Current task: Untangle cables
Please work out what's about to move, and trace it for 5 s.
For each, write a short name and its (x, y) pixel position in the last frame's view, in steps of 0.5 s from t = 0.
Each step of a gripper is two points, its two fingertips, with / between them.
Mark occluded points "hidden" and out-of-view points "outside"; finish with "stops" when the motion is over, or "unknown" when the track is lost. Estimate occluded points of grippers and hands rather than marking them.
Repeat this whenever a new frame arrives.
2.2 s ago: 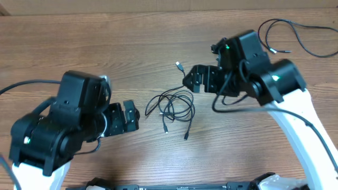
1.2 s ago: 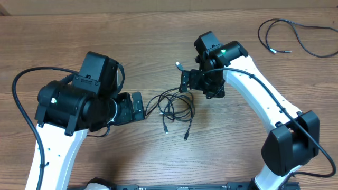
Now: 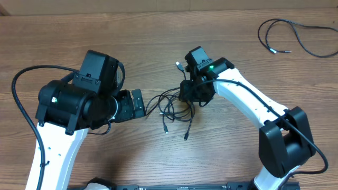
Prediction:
black USB cable: (177, 103) (177, 103) (177, 97) (177, 91) (178, 86) (183, 88) (188, 89) (168, 86) (175, 78) (160, 73) (173, 82)
black USB cable: (170, 108) (170, 108) (174, 103) (179, 99) (181, 96) (177, 100) (173, 104) (163, 104) (160, 107) (155, 104) (155, 104)
robot's right gripper: (181, 100)/(194, 100) (187, 108)/(194, 108) (186, 104)/(190, 104) (185, 103)/(185, 103) (175, 81)/(175, 81) (175, 77)/(175, 77) (189, 82)/(189, 82) (172, 78)/(172, 78) (166, 71)/(166, 71) (172, 63)/(172, 63) (178, 66)/(178, 66)

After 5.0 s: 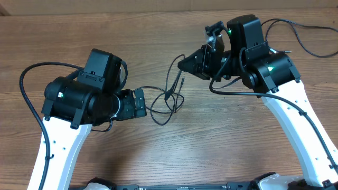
black USB cable: (174, 82) (164, 80) (177, 55) (172, 55) (181, 59) (182, 65) (175, 62) (170, 60) (174, 61) (185, 70) (188, 80)
robot's left gripper: (113, 115)/(144, 108) (115, 112)/(146, 106) (133, 111)/(162, 115) (147, 101)/(172, 111) (154, 92)/(178, 101) (142, 80)/(167, 83) (120, 79)/(148, 74) (104, 82)/(131, 72) (125, 85)/(153, 88) (146, 94)/(165, 111) (139, 79)/(164, 88)
robot's right gripper: (180, 67)/(180, 67) (169, 67)/(169, 67) (186, 42)/(186, 42) (183, 35)/(183, 35) (184, 39)/(184, 39) (186, 48)/(186, 48) (188, 54)/(188, 54) (188, 54)/(188, 54) (184, 45)/(184, 45) (187, 38)/(187, 38) (184, 62)/(184, 62)

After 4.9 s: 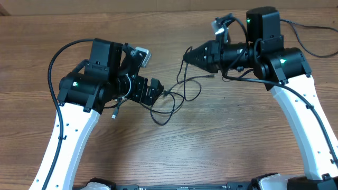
black USB cable: (189, 79) (182, 86) (180, 91) (180, 92) (182, 90) (179, 89) (177, 89) (177, 88) (175, 84) (182, 83) (192, 82)
robot's left gripper: (137, 80)/(162, 89) (154, 78)/(174, 94) (161, 75)/(175, 87) (169, 70)/(179, 79) (170, 77)/(176, 81) (166, 73)/(180, 84) (169, 75)/(177, 81) (170, 79)/(170, 79) (154, 78)/(157, 79) (150, 80)/(162, 83) (141, 81)/(161, 85)
robot's right gripper: (186, 60)/(186, 60) (182, 68)/(182, 68) (183, 72)/(183, 72) (182, 73)/(182, 73) (181, 69)/(181, 69) (181, 70)/(181, 70) (182, 68)/(182, 68) (180, 64)/(180, 64) (200, 68)/(200, 68) (225, 75)/(225, 75) (231, 70)/(231, 70)

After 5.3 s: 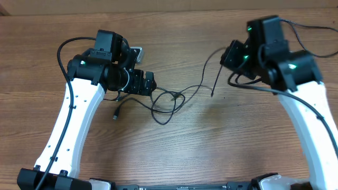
black USB cable: (198, 82) (264, 48) (322, 90) (315, 95) (307, 100) (283, 101) (272, 104) (261, 107) (257, 108) (259, 108) (269, 103)
robot's right gripper: (225, 55)/(225, 55) (310, 15)/(310, 15) outside outside (327, 69)/(327, 70) (270, 77)/(278, 84) (249, 78)/(271, 95) (232, 88)/(252, 99) (216, 99)/(228, 103) (220, 101)/(227, 104) (227, 103)/(227, 103)

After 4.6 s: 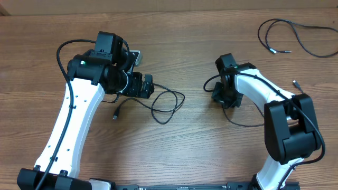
black USB cable: (259, 108) (272, 102) (283, 97) (283, 97) (283, 98) (284, 98) (284, 97) (286, 90) (297, 81) stops
robot's right gripper: (219, 102)/(225, 104) (234, 101)/(234, 101) (268, 74)/(268, 74) (250, 72)/(273, 82) (307, 76)/(323, 97) (313, 109)/(320, 128) (310, 114)/(314, 126) (319, 109)/(319, 109) outside outside (318, 73)/(327, 94)

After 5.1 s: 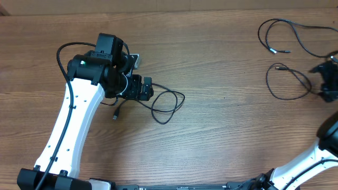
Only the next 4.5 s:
robot's right gripper: (308, 72)/(317, 92) (264, 75)/(280, 90) (268, 84)/(276, 89) (271, 83)/(271, 83) (267, 74)/(267, 74) (263, 64)/(276, 74) (276, 70)/(292, 87) (322, 85)/(334, 108) (324, 92)/(331, 107) (325, 95)/(330, 107)

